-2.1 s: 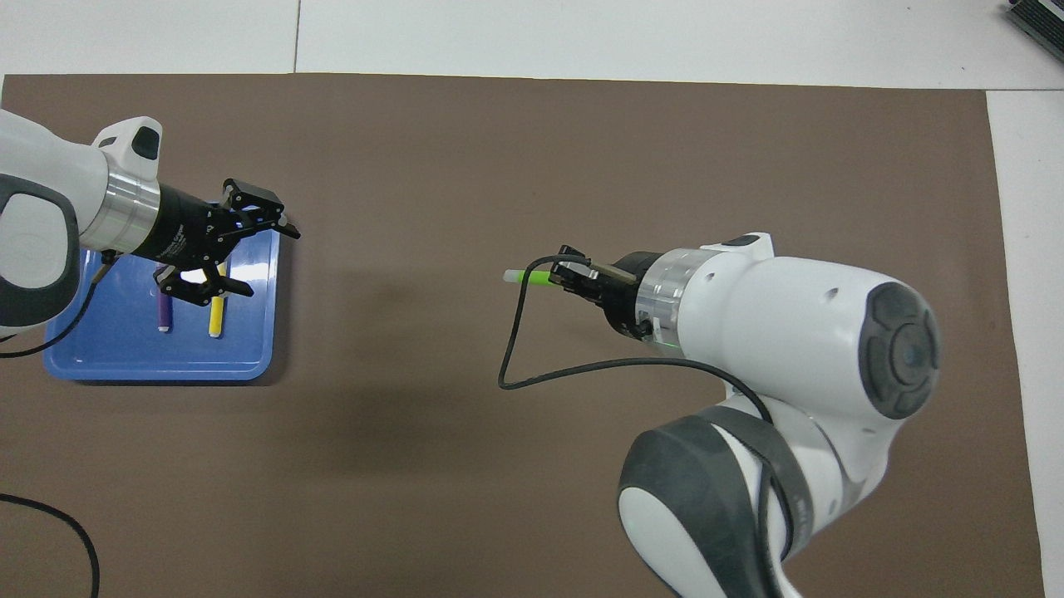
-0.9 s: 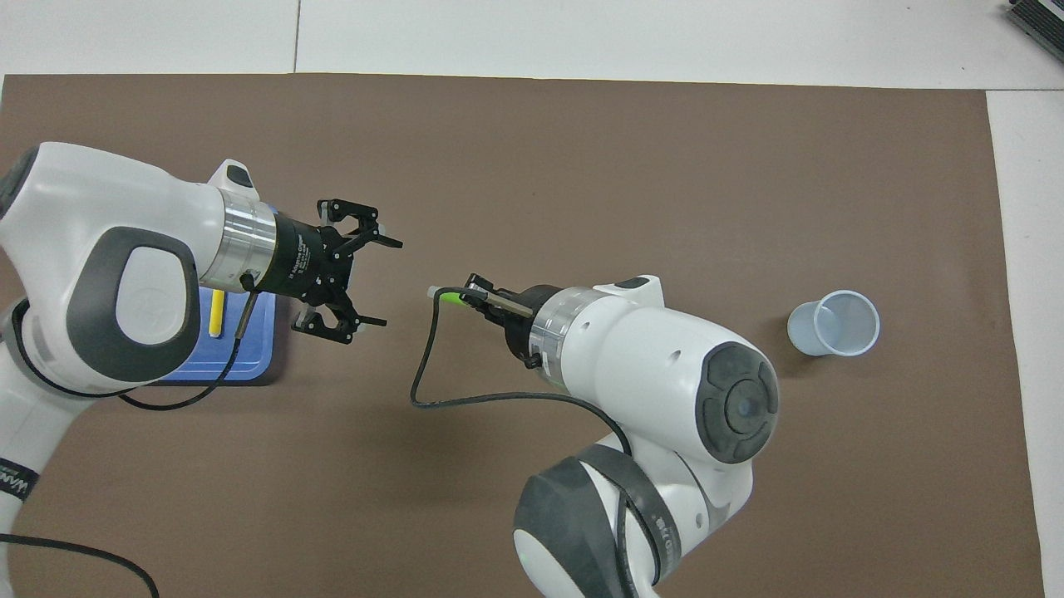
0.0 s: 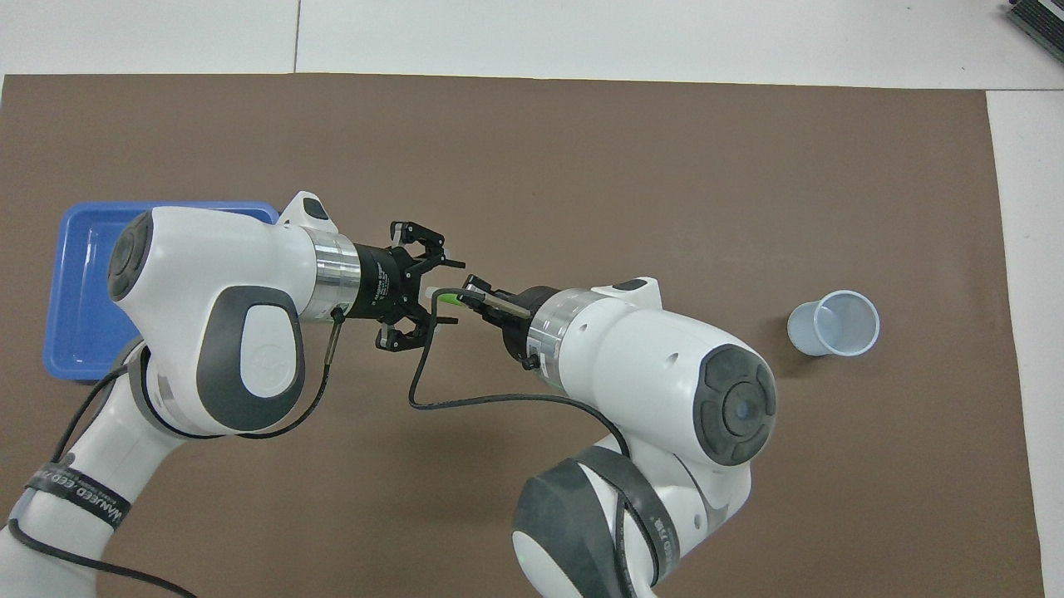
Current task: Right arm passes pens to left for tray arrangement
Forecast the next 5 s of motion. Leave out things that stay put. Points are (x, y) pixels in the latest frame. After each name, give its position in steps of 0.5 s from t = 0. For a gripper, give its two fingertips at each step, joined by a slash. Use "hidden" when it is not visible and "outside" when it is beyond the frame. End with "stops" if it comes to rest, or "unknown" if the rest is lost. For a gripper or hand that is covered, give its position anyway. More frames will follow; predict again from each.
green pen: (462, 301) (462, 301) (461, 302) (453, 305) (418, 311) (334, 324) (226, 336) (129, 320) (87, 302) (100, 291) (108, 292)
robot's left gripper: (457, 265)/(450, 317) (456, 281)/(451, 311) (455, 289)/(453, 302) (452, 292)/(450, 305) (432, 300)/(429, 313) (345, 314)/(337, 324) (212, 323)/(201, 326) (129, 305)/(116, 305) (97, 292)/(84, 291) (108, 283)/(97, 282) (118, 284)/(107, 284)
robot's right gripper: (482, 303)/(470, 296) (482, 303)/(471, 296) (483, 303)/(471, 296) (480, 305)/(468, 299) (514, 301)/(473, 275) (615, 275)/(558, 245) (787, 244)/(720, 229) (854, 256)/(774, 258) (880, 255)/(796, 261) (934, 239)/(843, 246) (920, 237)/(832, 244)

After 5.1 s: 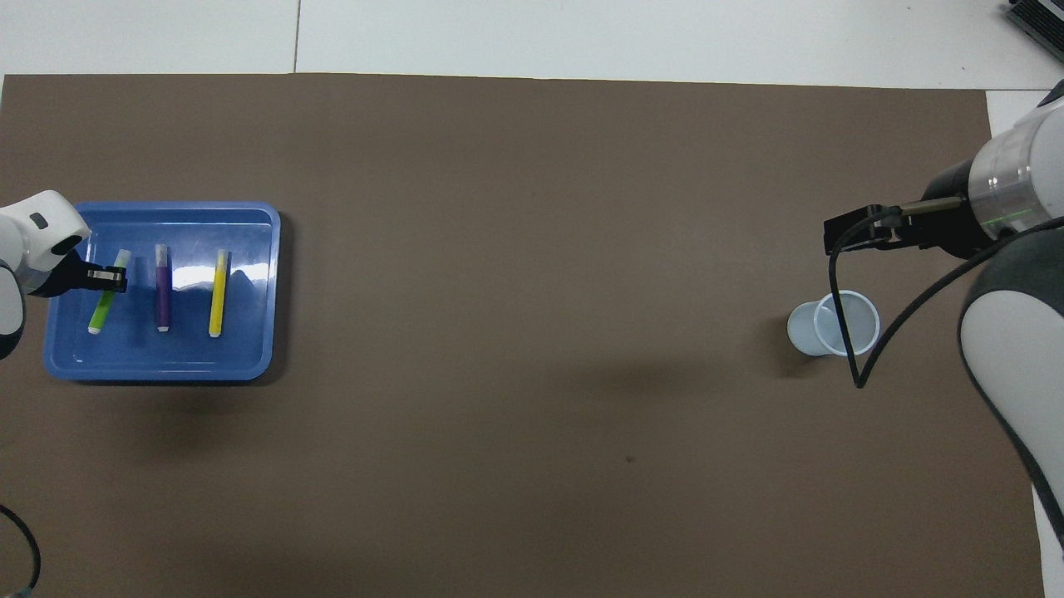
robot's left gripper: (122, 285)/(111, 284) (133, 286)/(112, 284) (147, 287)/(87, 282) (126, 276)/(62, 270) (100, 253)/(29, 248) (137, 224)/(60, 229) (133, 227)/(51, 235) (117, 248)/(23, 254) (136, 275)/(44, 279) (118, 286)/(25, 292) (128, 285)/(34, 290)
robot's right gripper: (920, 239)/(832, 245) (979, 235)/(890, 232) (1009, 251)/(919, 245) stops

